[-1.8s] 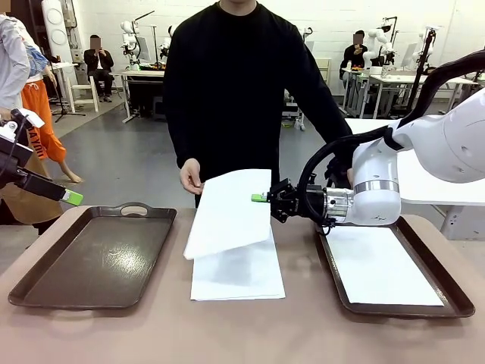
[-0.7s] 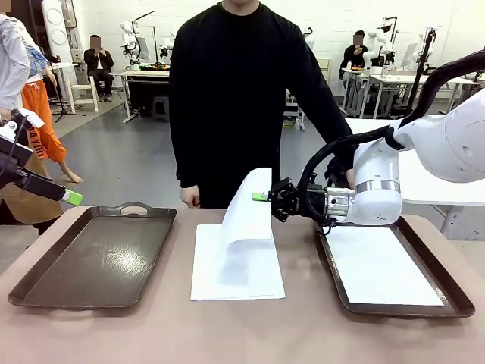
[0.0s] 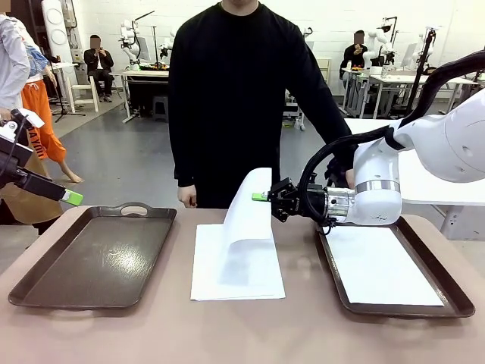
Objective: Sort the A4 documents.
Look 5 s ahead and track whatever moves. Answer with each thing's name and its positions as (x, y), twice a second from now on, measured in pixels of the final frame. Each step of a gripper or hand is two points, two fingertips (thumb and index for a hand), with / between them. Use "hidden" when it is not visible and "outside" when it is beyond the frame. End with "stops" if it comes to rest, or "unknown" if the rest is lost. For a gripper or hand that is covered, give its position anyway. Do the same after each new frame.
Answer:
white A4 sheet: (243, 221) (244, 221) (278, 221) (342, 223) (356, 237) (376, 250) (382, 259) (377, 257) (376, 259) (381, 261) (386, 261)
robot's right gripper: (252, 197)/(252, 197) (252, 197)/(252, 197) (292, 205)/(292, 205) (347, 205)/(347, 205) (373, 220)/(373, 220) (394, 237)/(394, 236) (398, 248)/(398, 248) (394, 247)/(394, 247) (390, 250)/(388, 248) (400, 251)/(389, 242) (420, 249)/(397, 237)

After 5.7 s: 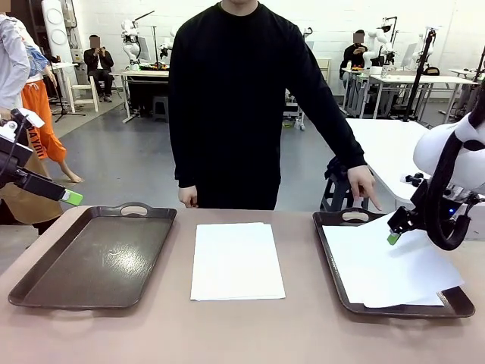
hand on the left: (195, 203)/(189, 207) (195, 203)/(189, 207) (195, 203)/(190, 207) (196, 203)/(190, 207) (195, 202)/(189, 207) (195, 202)/(189, 207) (196, 202)/(190, 207) (196, 202)/(190, 207) (196, 202)/(191, 207) (197, 203)/(191, 207) (195, 192)/(191, 196)
hand on the right: (363, 195)/(380, 209) (334, 187)/(334, 190) (301, 188)/(297, 188) (278, 195)/(282, 201) (278, 195)/(282, 201) (277, 195)/(281, 201) (277, 195)/(281, 201) (277, 195)/(281, 201) (277, 195)/(282, 201) (278, 195)/(282, 201) (275, 193)/(279, 198)
robot's right gripper: (420, 248)/(391, 242) (429, 244)/(397, 240) (428, 240)/(396, 236) (427, 240)/(395, 235) (427, 240)/(395, 235) (427, 240)/(395, 235) (424, 228)/(393, 224) (374, 166)/(353, 167) (358, 180)/(349, 184) (361, 191)/(353, 189) (359, 190)/(351, 189)

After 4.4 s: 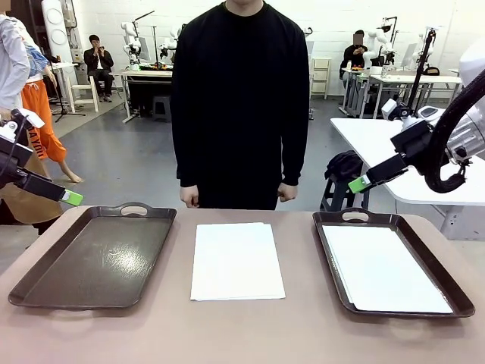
white A4 sheet: (233, 259) (233, 259) (233, 259) (231, 257) (228, 234) (228, 204) (225, 199) (223, 195) (220, 192) (216, 193) (222, 193)
hand on the left: (196, 202)/(191, 207) (196, 196)/(191, 200) (192, 175)/(192, 180) (212, 224)/(188, 232) (206, 213)/(190, 217) (203, 188)/(192, 194) (200, 185)/(190, 191) (197, 182)/(187, 188) (196, 180)/(185, 186) (196, 180)/(185, 185) (203, 177)/(192, 181)
hand on the right: (277, 195)/(282, 201) (276, 194)/(280, 200) (271, 189)/(274, 194) (249, 182)/(254, 188) (251, 186)/(257, 195) (263, 189)/(275, 203) (291, 191)/(307, 204) (318, 192)/(340, 204) (338, 194)/(364, 205) (347, 196)/(374, 205) (356, 196)/(383, 209)

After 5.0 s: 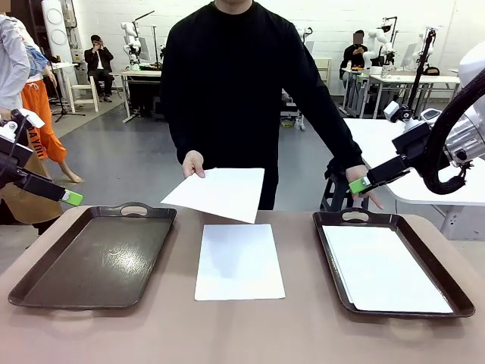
white A4 sheet: (222, 193) (223, 190) (226, 189) (229, 190) (232, 191) (234, 192) (234, 192) (237, 195) (243, 201) (249, 207) (246, 213)
hand on the left: (203, 177)/(192, 181) (204, 175)/(193, 179) (207, 174)/(195, 178) (210, 174)/(197, 179) (213, 175)/(200, 179) (214, 175)/(201, 180) (214, 175)/(202, 179) (212, 179)/(202, 184) (209, 187)/(203, 192) (207, 196)/(204, 201) (195, 203)/(190, 207)
robot's right gripper: (360, 190)/(352, 189) (329, 206)/(321, 194) (289, 203)/(287, 180) (269, 199)/(269, 173) (263, 201)/(263, 173) (257, 199)/(257, 179) (255, 194)/(255, 187) (255, 190)/(255, 190) stops

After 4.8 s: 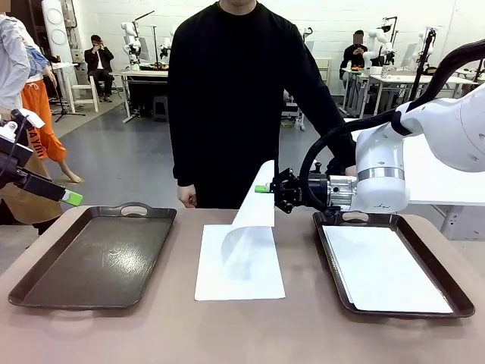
white A4 sheet: (246, 213) (246, 213) (246, 212) (277, 213) (344, 218) (358, 227) (366, 239) (376, 249) (378, 257) (378, 260) (384, 261)
robot's right gripper: (255, 189)/(255, 189) (255, 189)/(255, 189) (255, 189)/(255, 189) (280, 194)/(280, 193) (351, 195)/(351, 195) (364, 202)/(364, 202) (376, 217)/(376, 216) (387, 235)/(387, 234) (391, 245)/(390, 245) (392, 253)/(392, 253) (399, 254)/(394, 250)

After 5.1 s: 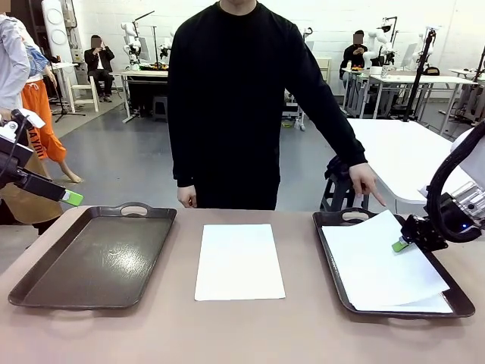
hand on the left: (195, 204)/(189, 207) (195, 204)/(189, 207) (197, 205)/(191, 207) (197, 204)/(191, 207) (198, 204)/(192, 207) (198, 205)/(192, 208) (198, 205)/(192, 208) (197, 205)/(191, 208) (196, 206)/(190, 208) (206, 213)/(194, 217) (215, 220)/(198, 225)
hand on the right: (365, 191)/(385, 206) (347, 187)/(359, 187) (288, 197)/(294, 201) (278, 198)/(282, 203) (281, 199)/(285, 205) (281, 199)/(285, 205) (280, 200)/(284, 206) (279, 200)/(283, 206) (278, 200)/(283, 206) (271, 203)/(277, 213) (264, 206)/(272, 219)
robot's right gripper: (401, 255)/(393, 249) (417, 254)/(397, 242) (433, 252)/(405, 241) (435, 252)/(406, 241) (435, 252)/(406, 241) (435, 252)/(406, 241) (431, 243)/(404, 234) (387, 196)/(372, 199) (370, 189)/(363, 197) (368, 184)/(365, 189) (371, 187)/(369, 191)

